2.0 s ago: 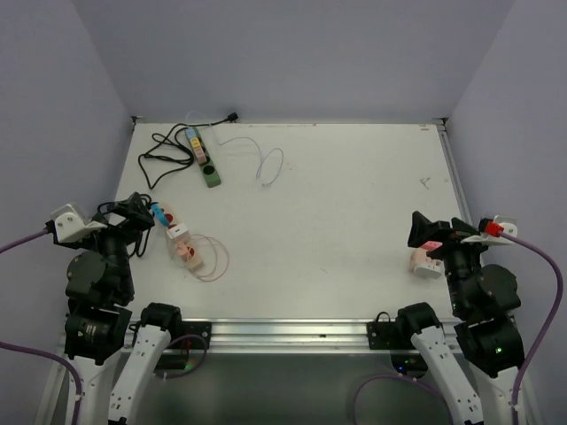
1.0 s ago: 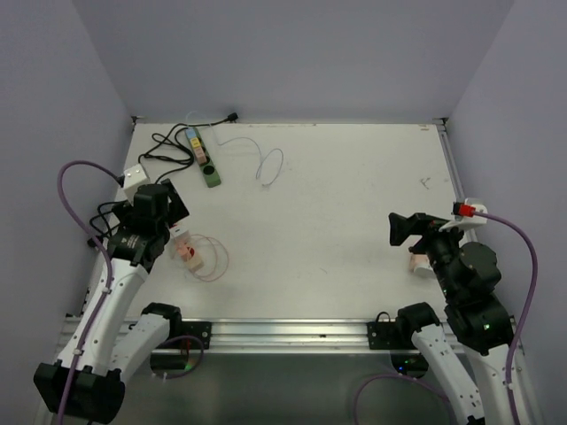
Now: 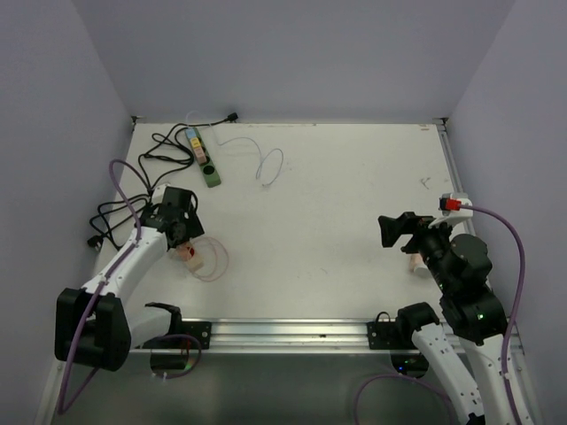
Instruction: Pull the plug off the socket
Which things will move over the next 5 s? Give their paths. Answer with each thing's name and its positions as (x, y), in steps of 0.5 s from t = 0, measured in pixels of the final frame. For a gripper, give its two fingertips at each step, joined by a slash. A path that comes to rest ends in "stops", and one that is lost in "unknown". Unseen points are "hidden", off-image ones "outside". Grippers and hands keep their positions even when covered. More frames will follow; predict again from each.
beige power strip with red sockets: (180, 237) (181, 237) (198, 235) (269, 229) (293, 233) (294, 232) (295, 231) (296, 231) (297, 232) (300, 230) (307, 226)
bright blue square adapter: hidden (160, 215) hidden hidden hidden hidden (287, 205) stops
salmon pink charger with cable: (183, 250) (184, 251) (199, 247) (263, 243) (285, 249) (284, 250) (282, 251) (283, 251) (283, 252) (288, 253) (299, 254)
robot's left gripper: (163, 244)/(191, 233) (169, 244)/(189, 236) (188, 236)/(207, 232) (261, 227)/(279, 232) (285, 234)/(302, 240) (278, 235)/(294, 238) (280, 235)/(295, 236) (282, 236)/(296, 237) (283, 237)/(297, 238) (278, 238)/(300, 240) (261, 223)/(286, 227)
robot's right gripper: (380, 216)/(413, 215) (379, 216)/(411, 214) (380, 216)/(412, 214) (374, 218)/(404, 216) (344, 229)/(367, 234) (322, 225)/(341, 234) (300, 232)/(319, 239) (291, 213)/(309, 220) (288, 222)/(301, 228) (292, 223)/(299, 226) (300, 214)/(308, 213)

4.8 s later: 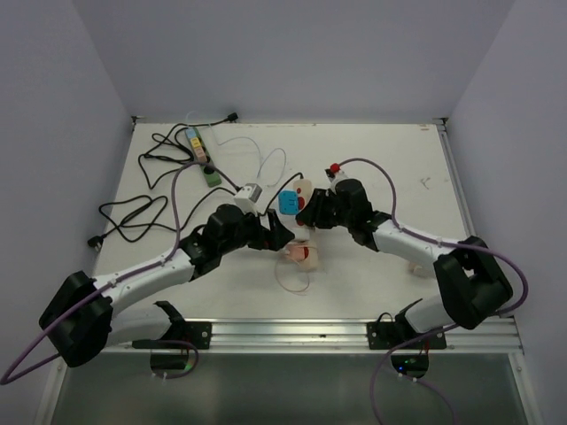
beige power strip with red sockets: (306, 226) (309, 226) (311, 225) (307, 227) (323, 224) (333, 221) (332, 222) (331, 222) stops
bright blue square adapter: (288, 203) (290, 206) (290, 207) (285, 211) (267, 215) (250, 227) (252, 242) stops
white charger plug: (297, 235) (300, 239) (301, 242) (299, 245) (311, 240) (319, 236) (320, 237) (318, 238) (317, 239) stops
salmon pink charger with cable: (298, 253) (302, 256) (305, 257) (301, 261) (313, 256) (321, 252) (321, 253) (319, 253) stops
robot's left gripper: (270, 230)/(293, 234) (265, 210)/(290, 212) (283, 211)/(293, 210) (284, 214)/(287, 214) (265, 217)/(267, 216) (250, 231)/(253, 230) (245, 248)/(256, 242) (241, 245)/(260, 234) (274, 219)/(292, 217) (303, 228)/(321, 230) (301, 236)/(321, 237)
robot's right gripper: (298, 217)/(305, 217) (302, 218)/(310, 216) (301, 218)/(309, 216) (299, 221)/(307, 218) (323, 213)/(332, 212) (324, 212)/(333, 211) (323, 214)/(333, 212) (322, 215)/(331, 213) (319, 214)/(327, 212) stops

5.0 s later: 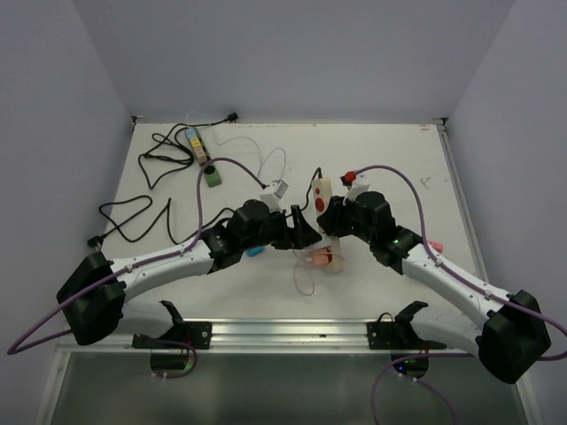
beige power strip with red sockets: (329, 226) (328, 226) (324, 225) (318, 222) (330, 217) (342, 217) (337, 219) (332, 220) (324, 218) (320, 217) (319, 217)
white charger plug: (317, 243) (317, 242) (313, 240) (307, 237) (290, 233) (252, 238) hidden (247, 265) stops
salmon pink charger with cable: (320, 258) (319, 258) (315, 257) (308, 254) (318, 249) (331, 248) (327, 250) (323, 251) (314, 250) (310, 250) (309, 249)
robot's left gripper: (301, 236)/(320, 237) (302, 242)/(322, 242) (309, 240)/(321, 240) (300, 237)/(313, 238) (279, 231)/(294, 233) (247, 234)/(263, 233) (236, 244)/(250, 240) (230, 244)/(253, 237) (252, 231)/(271, 227) (295, 242)/(313, 244) (305, 247)/(315, 248)
robot's right gripper: (319, 218)/(327, 216) (318, 218)/(327, 216) (316, 218)/(325, 216) (311, 213)/(319, 211) (327, 203)/(336, 201) (335, 209)/(345, 207) (327, 211)/(337, 209) (323, 212)/(332, 209) (314, 211)/(323, 208) (310, 209)/(318, 207) (310, 209)/(318, 207)

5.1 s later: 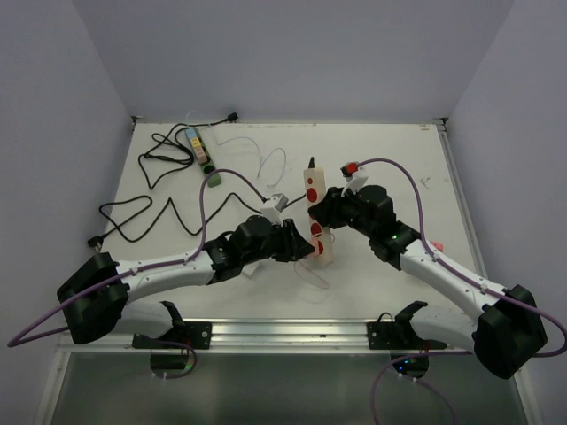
beige power strip with red sockets: (319, 217) (315, 216) (308, 218) (303, 216) (301, 214) (305, 219) (306, 230) (314, 242) (318, 243) (316, 237) (312, 222)
salmon pink charger with cable: (309, 249) (305, 249) (295, 249) (288, 245) (283, 242) (287, 246) (290, 255) (298, 264) (302, 264) (301, 260) (298, 248)
robot's left gripper: (306, 247)/(314, 248) (301, 247)/(308, 248) (291, 248)/(298, 249) (284, 243)/(291, 244) (278, 239)/(285, 240) (287, 243)/(294, 245) (290, 252)/(297, 254) (298, 263)/(305, 264) (302, 260)/(308, 260) (300, 254)/(306, 254) (297, 249)/(303, 249)
robot's right gripper: (310, 209)/(318, 207) (309, 207)/(317, 205) (304, 208)/(313, 206) (301, 205)/(311, 202) (299, 202)/(309, 199) (302, 207)/(312, 207) (304, 218)/(312, 220) (304, 230)/(315, 234) (304, 232)/(316, 237) (304, 238)/(315, 242) (304, 234)/(310, 236)

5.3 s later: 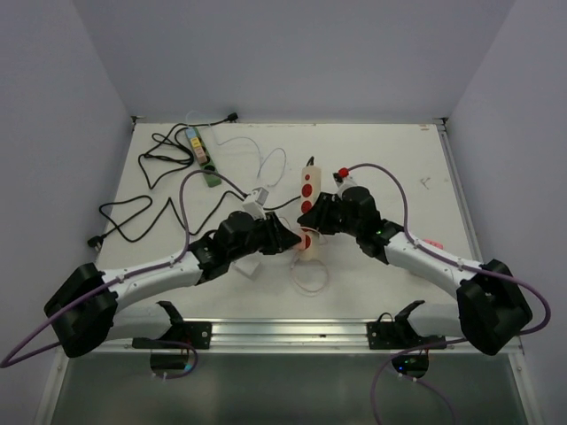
beige power strip with red sockets: (309, 213) (317, 205) (310, 200) (304, 195) (294, 189) (230, 204) (189, 249) (170, 276) stops
salmon pink charger with cable: (297, 241) (287, 242) (281, 255) (275, 269) (270, 281) stops
robot's left gripper: (292, 238)/(299, 238) (282, 238)/(289, 238) (271, 245)/(278, 245) (267, 273)/(273, 274) (254, 259)/(279, 263) (187, 212)/(215, 205) (165, 213)/(195, 202) (173, 211)/(205, 199) (202, 195)/(234, 186) (198, 178)/(222, 167) (203, 172)/(214, 168)
robot's right gripper: (302, 219)/(309, 220) (308, 211)/(317, 211) (332, 210)/(341, 211) (308, 197)/(315, 197) (283, 197)/(290, 196) (222, 210)/(228, 207) (176, 266)/(184, 260) (185, 247)/(206, 230) (290, 202)/(320, 196) (324, 205)/(355, 203) (322, 203)/(353, 201)

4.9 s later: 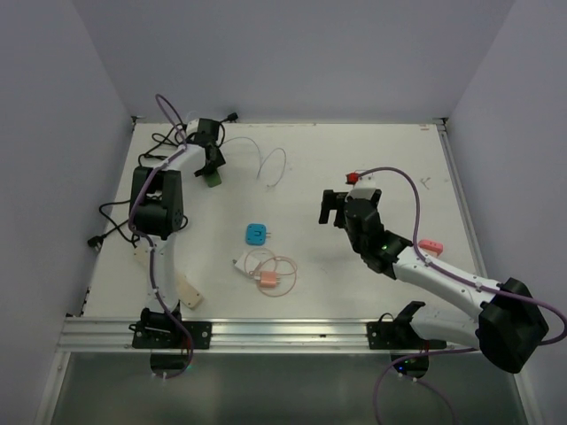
green power strip: (203, 157) (229, 175) (260, 195) (290, 216) (299, 220) (306, 223) (313, 226) stops
light blue charger with cable: hidden hidden hidden (291, 189) (297, 194) (300, 198) (302, 202) stops
yellow plug: hidden hidden hidden (285, 200) (291, 205) (296, 210) (301, 215) stops
robot's left gripper: (201, 172)/(215, 166) (214, 187)/(226, 183) (257, 209)/(271, 207) (281, 228)/(293, 227) (290, 231)/(302, 230) (289, 234)/(301, 233) (286, 224)/(308, 225) (291, 235)/(308, 234) (302, 237)/(310, 235) stops
robot's right gripper: (323, 202)/(354, 201) (314, 207)/(344, 203) (301, 210)/(327, 210) (300, 210)/(320, 218) (297, 210)/(312, 220) (302, 216)/(307, 221) (313, 220)/(320, 222) (316, 221)/(323, 222) (314, 220)/(321, 221) (313, 220)/(325, 222) (310, 231)/(323, 233)

